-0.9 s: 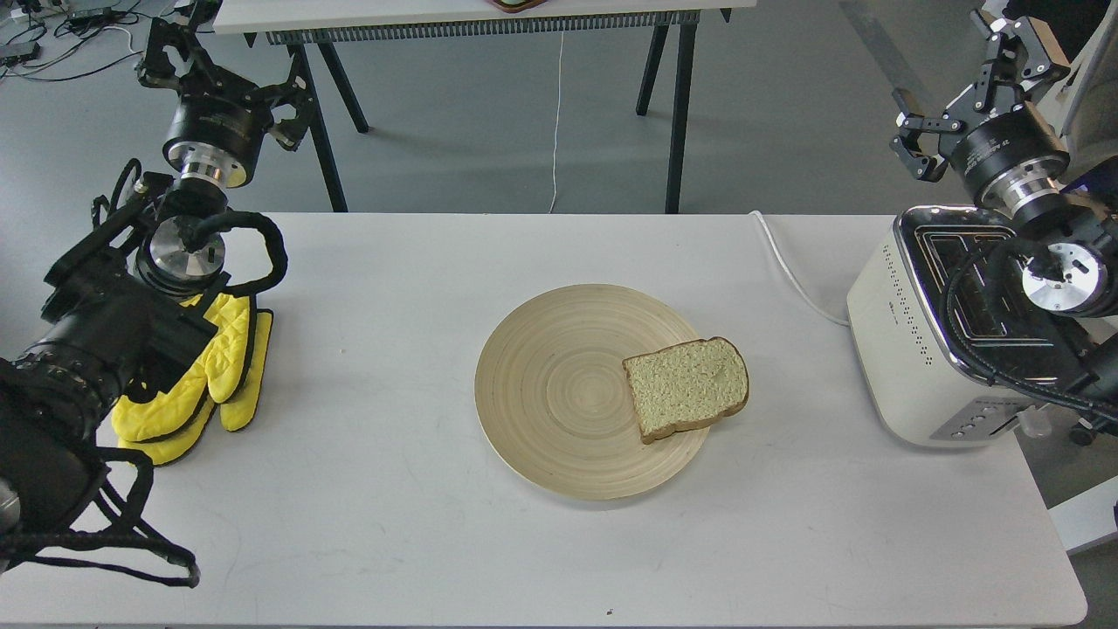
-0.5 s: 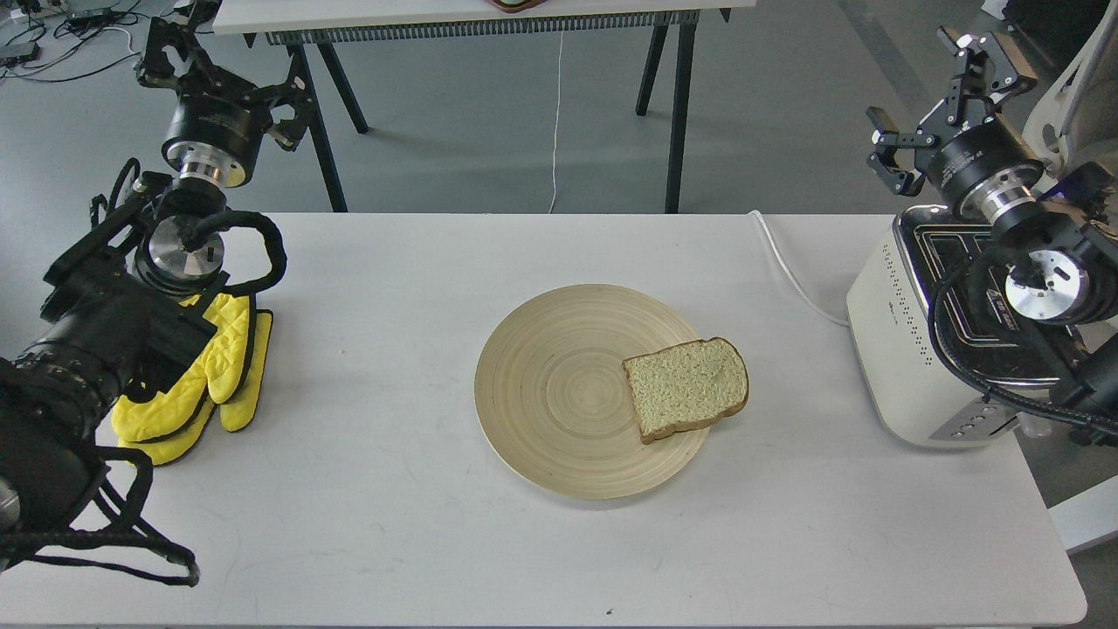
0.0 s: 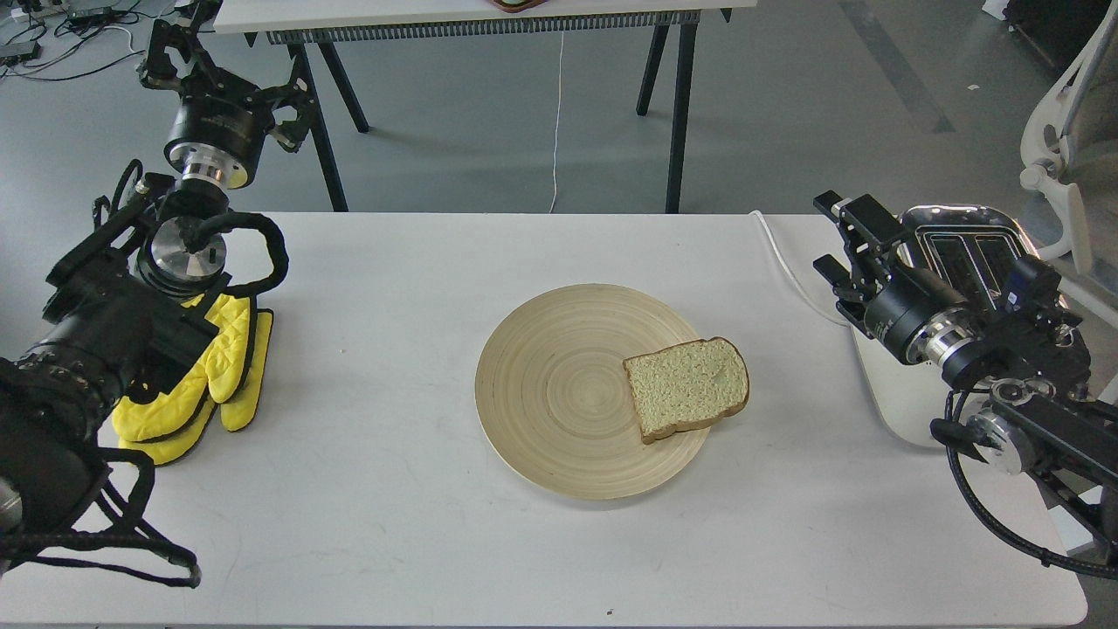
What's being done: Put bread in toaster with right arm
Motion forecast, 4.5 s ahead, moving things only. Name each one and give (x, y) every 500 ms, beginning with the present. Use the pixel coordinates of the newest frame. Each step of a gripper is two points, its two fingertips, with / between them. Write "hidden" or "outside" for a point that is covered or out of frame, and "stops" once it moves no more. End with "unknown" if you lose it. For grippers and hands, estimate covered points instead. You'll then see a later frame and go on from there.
slice of bread: (687, 388) (687, 388) (687, 388) (683, 386) (680, 383) (763, 287) (989, 214) (1023, 244) (972, 279) (964, 283)
robot's right gripper: (830, 188)/(824, 247) (771, 334)/(788, 371) (741, 365)/(757, 389) (732, 379)/(742, 394) (732, 372)/(733, 374) (783, 288)/(784, 289) (1076, 159)/(1078, 160) (1095, 218)/(1098, 220) (1026, 208)/(1085, 232) outside/(1053, 45)

